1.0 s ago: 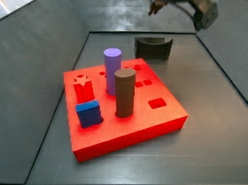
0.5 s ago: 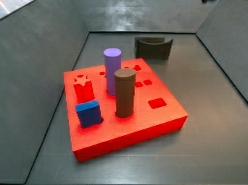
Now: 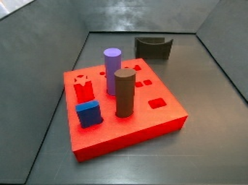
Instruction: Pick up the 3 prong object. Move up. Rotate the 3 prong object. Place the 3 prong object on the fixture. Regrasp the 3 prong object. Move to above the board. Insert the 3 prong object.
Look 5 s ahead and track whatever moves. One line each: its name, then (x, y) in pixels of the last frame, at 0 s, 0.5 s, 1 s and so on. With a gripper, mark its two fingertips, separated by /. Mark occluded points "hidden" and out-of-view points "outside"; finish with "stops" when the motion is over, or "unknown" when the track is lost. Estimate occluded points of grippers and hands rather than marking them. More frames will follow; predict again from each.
brown three-prong peg: hidden hidden hidden hidden hidden (112, 4) (105, 24) (102, 40) (102, 50) (103, 53) (105, 51)
gripper: outside outside outside outside outside outside (120, 21)/(104, 18) (111, 43)/(98, 39) (111, 55)/(100, 50) (111, 56)/(100, 51) (113, 56)/(105, 50)

